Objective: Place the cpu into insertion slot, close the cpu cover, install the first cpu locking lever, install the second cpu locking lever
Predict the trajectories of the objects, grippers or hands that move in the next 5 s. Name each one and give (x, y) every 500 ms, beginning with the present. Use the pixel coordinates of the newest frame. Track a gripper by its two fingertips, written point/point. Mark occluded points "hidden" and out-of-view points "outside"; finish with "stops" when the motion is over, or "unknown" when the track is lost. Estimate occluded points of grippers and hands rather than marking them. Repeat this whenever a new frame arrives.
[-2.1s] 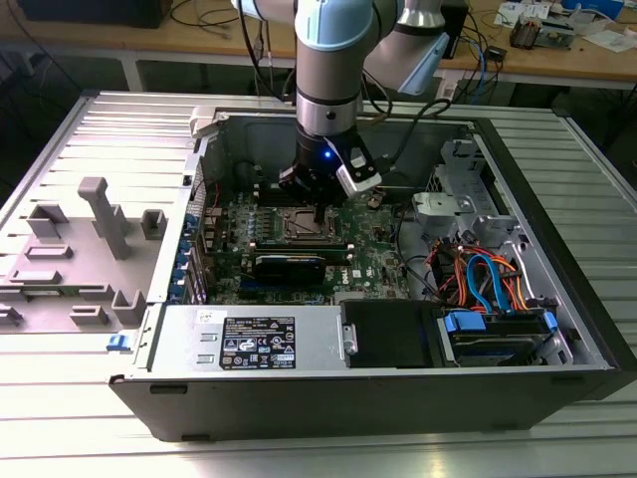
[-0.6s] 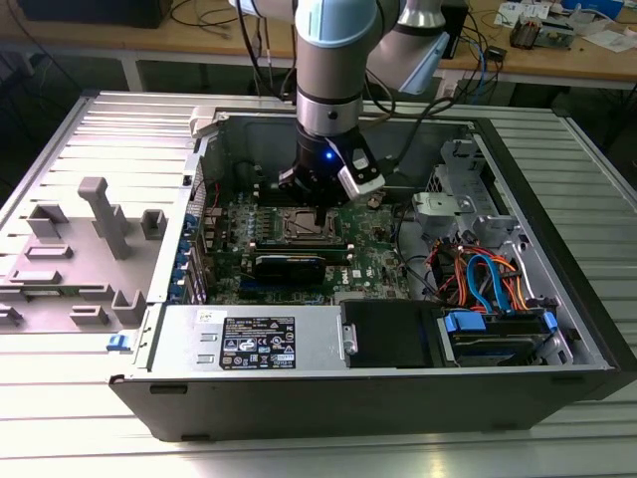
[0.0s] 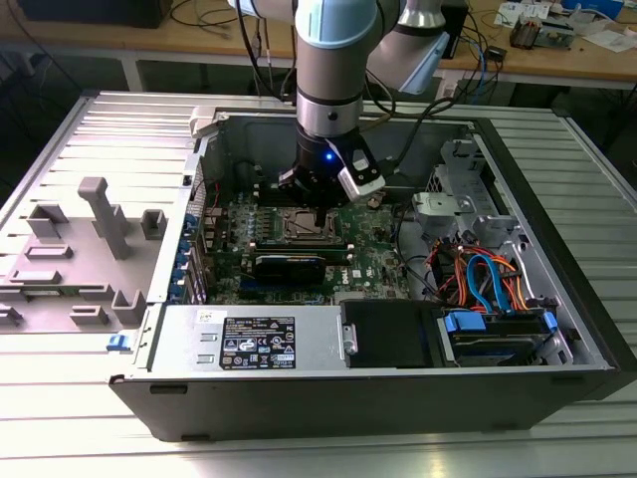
gripper: (320, 222)/(320, 222) (320, 222)/(320, 222) (320, 222)/(320, 222) (320, 220)/(320, 220) (321, 224)/(320, 224) (314, 231)/(314, 231) (313, 231)/(313, 231) (311, 231)/(311, 231) (306, 231)/(306, 231) (302, 233)/(302, 233) (298, 234)/(298, 234)

